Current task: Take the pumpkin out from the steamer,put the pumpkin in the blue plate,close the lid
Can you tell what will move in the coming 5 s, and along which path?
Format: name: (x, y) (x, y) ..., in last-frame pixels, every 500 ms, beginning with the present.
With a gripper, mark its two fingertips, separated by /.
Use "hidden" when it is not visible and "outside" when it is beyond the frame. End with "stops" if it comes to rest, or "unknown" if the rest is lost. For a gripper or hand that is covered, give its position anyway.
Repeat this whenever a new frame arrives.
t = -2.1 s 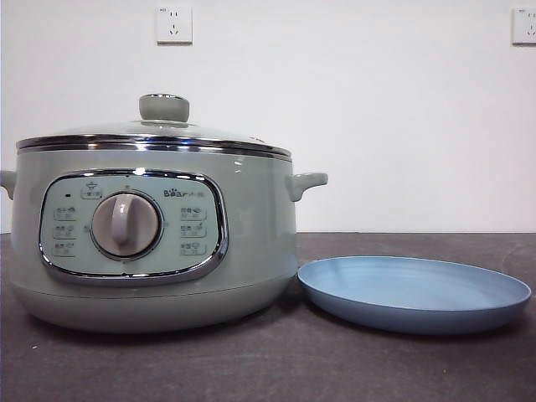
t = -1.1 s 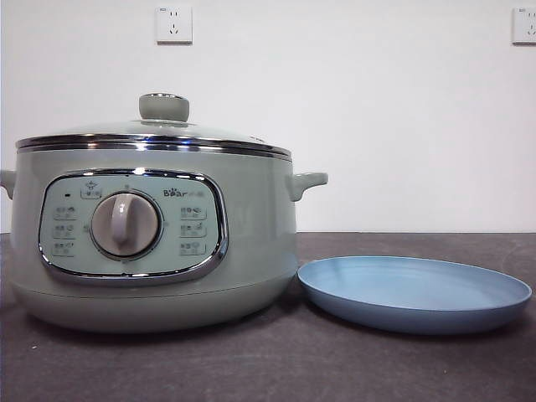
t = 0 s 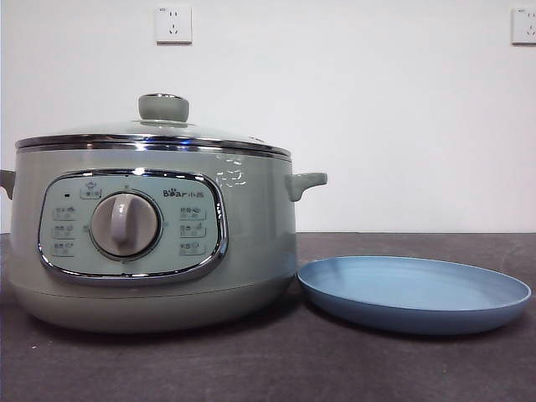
glass steamer lid: (155, 131) (155, 131) (155, 131) (155, 131) (155, 131) (155, 131) (140, 96) (110, 5) hidden hidden hidden
left gripper: outside outside (54, 13)/(80, 0) (126, 69)/(179, 43) (142, 122)/(200, 113) (148, 120)/(195, 114) (131, 73)/(176, 68) outside outside outside outside
right gripper: outside outside (523, 24)/(523, 30) (523, 27)/(524, 33) (524, 28)/(525, 33) (523, 31)/(524, 36) (517, 35)/(517, 41) (413, 1)/(441, 41) (253, 17)/(317, 72) (143, 139)/(214, 150) (149, 197)/(210, 201)

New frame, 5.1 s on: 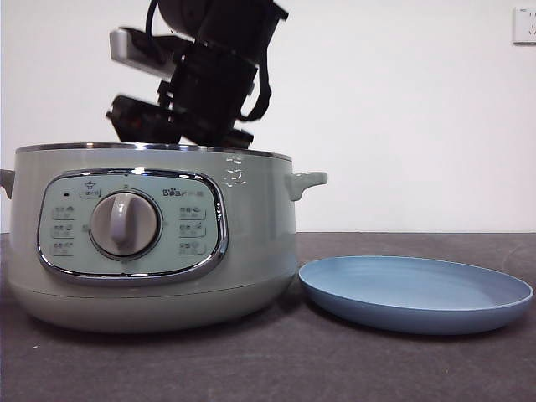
glass steamer lid: hidden hidden hidden hidden hidden (113, 25) (138, 95) (160, 120) (148, 121) (151, 124) (157, 128)
orange pumpkin: hidden (387, 75) (458, 168) (413, 254) (420, 271) stops
left gripper: outside outside outside outside outside outside (142, 67)/(183, 70) (160, 97)/(203, 99) (151, 101)/(193, 104) (153, 105)/(195, 107) (156, 111)/(198, 112)
right gripper: (151, 209)/(209, 211) (346, 69)/(423, 61) (415, 171)/(492, 156) (373, 253)/(443, 243) (368, 266)/(451, 260) (365, 192)/(446, 199) outside outside outside outside outside

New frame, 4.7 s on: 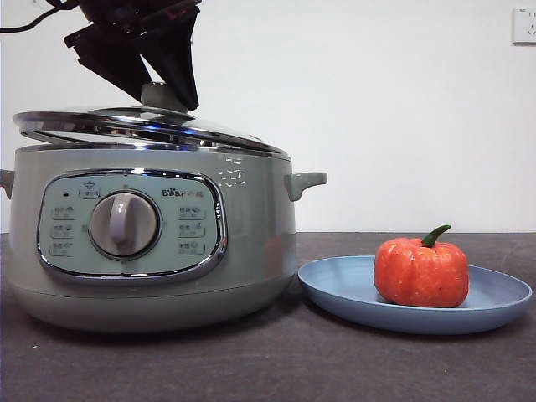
left gripper: (154, 106)/(195, 108) (157, 113)/(199, 114) (155, 115)/(197, 116) (155, 111)/(216, 108) (114, 5)/(167, 0) outside outside outside outside outside outside

